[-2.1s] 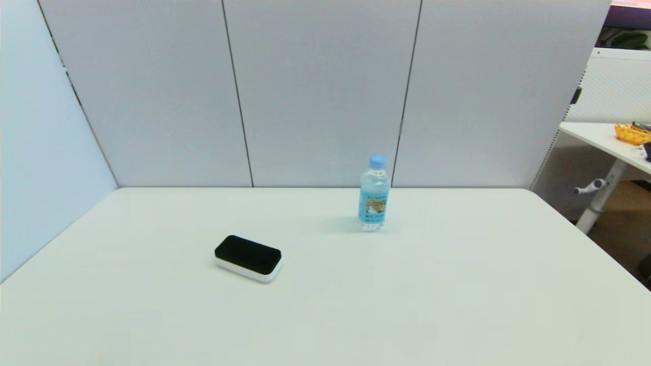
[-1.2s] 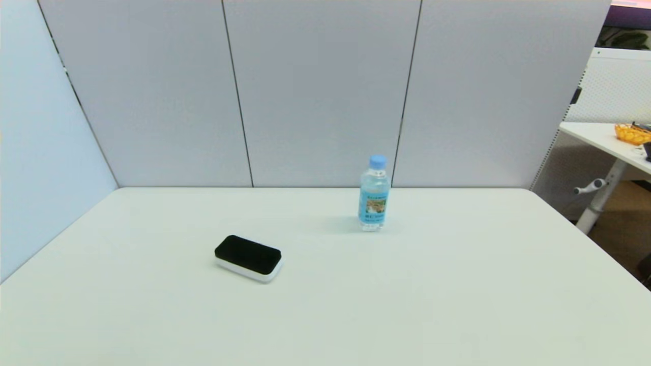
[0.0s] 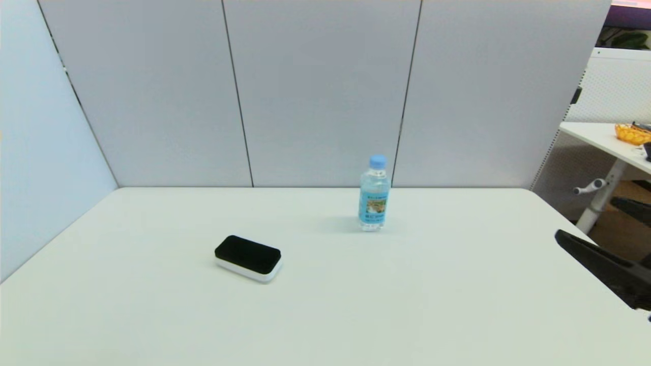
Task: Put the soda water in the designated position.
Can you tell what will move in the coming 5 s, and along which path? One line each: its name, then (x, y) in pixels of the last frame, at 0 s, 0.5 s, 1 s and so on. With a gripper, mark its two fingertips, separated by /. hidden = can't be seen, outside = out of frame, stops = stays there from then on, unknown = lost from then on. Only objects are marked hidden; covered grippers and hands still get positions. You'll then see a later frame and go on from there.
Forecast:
robot's right gripper: (566, 238)/(636, 207) (479, 213)/(533, 188) (419, 190)/(469, 170) (369, 182)/(418, 165) (351, 193)/(400, 179) (364, 183)/(411, 173) (364, 188)/(409, 179) (359, 178)/(404, 173) (360, 178)/(404, 173) (359, 176)/(402, 172) (356, 179)/(398, 175)

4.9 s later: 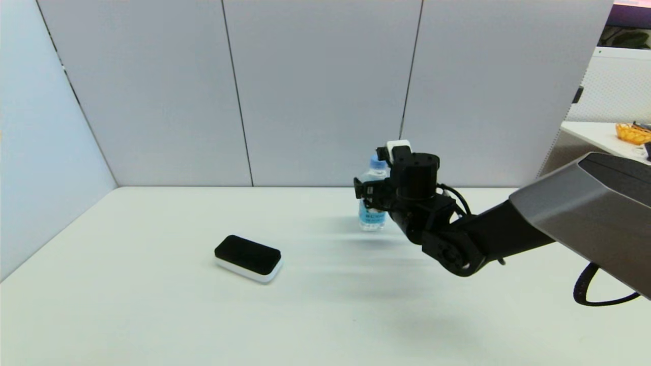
clear soda water bottle with blue cap: (374, 194) (374, 194) (374, 194) (374, 194) (377, 194) (379, 189) (380, 183) (380, 177) (371, 171) (349, 177) (331, 177)
robot's right gripper: (356, 179)/(398, 175) (356, 178)/(397, 174) (355, 177)/(396, 173) (354, 178)/(395, 174) (363, 177)/(387, 175) (363, 177)/(387, 175) (364, 164)/(388, 162) (364, 159)/(388, 156) (353, 153)/(379, 149) (328, 158)/(356, 151) (304, 153)/(336, 144)

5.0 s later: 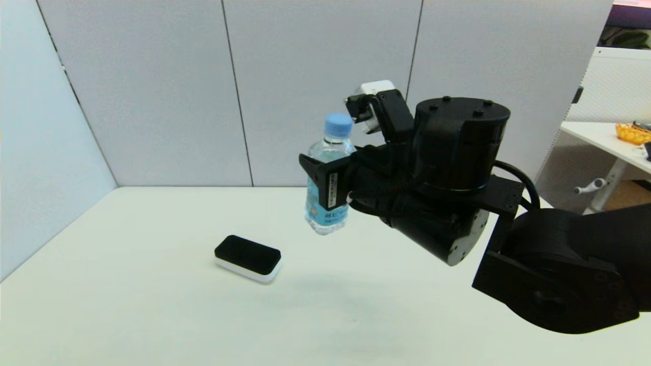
clear soda water bottle with blue cap: (331, 177) (286, 205) (255, 234) (241, 250) (223, 261) (211, 273) (201, 287) (210, 272) (213, 268) stops
robot's right gripper: (304, 153)/(336, 144) (249, 181)/(289, 164) (211, 213)/(258, 188) (192, 227)/(240, 201) (179, 240)/(224, 214) (171, 253)/(213, 227) (164, 258)/(204, 233) (175, 253)/(210, 232) (180, 250)/(214, 230) (181, 248)/(214, 227) (180, 245)/(214, 224)

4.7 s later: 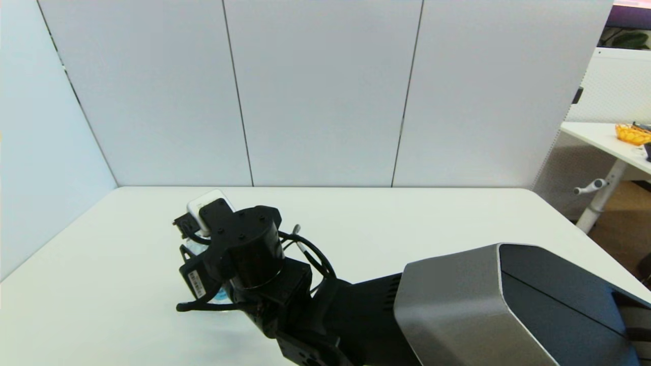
robot's right gripper: (180, 246)/(214, 225) (180, 245)/(214, 224) (175, 252)/(220, 223) (168, 251)/(223, 218) (171, 235)/(229, 203) (165, 211)/(230, 180) (186, 169)/(251, 144) (287, 128)/(334, 115) (365, 113)/(408, 105) (413, 108)/(460, 100) (478, 113)/(540, 102)

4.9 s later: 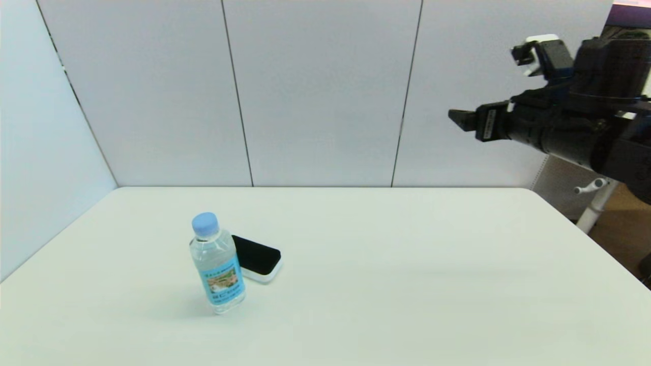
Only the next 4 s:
robot's right gripper: (456, 110)/(512, 101) (558, 146)/(646, 136) (644, 261)/outside outside outside outside outside outside outside

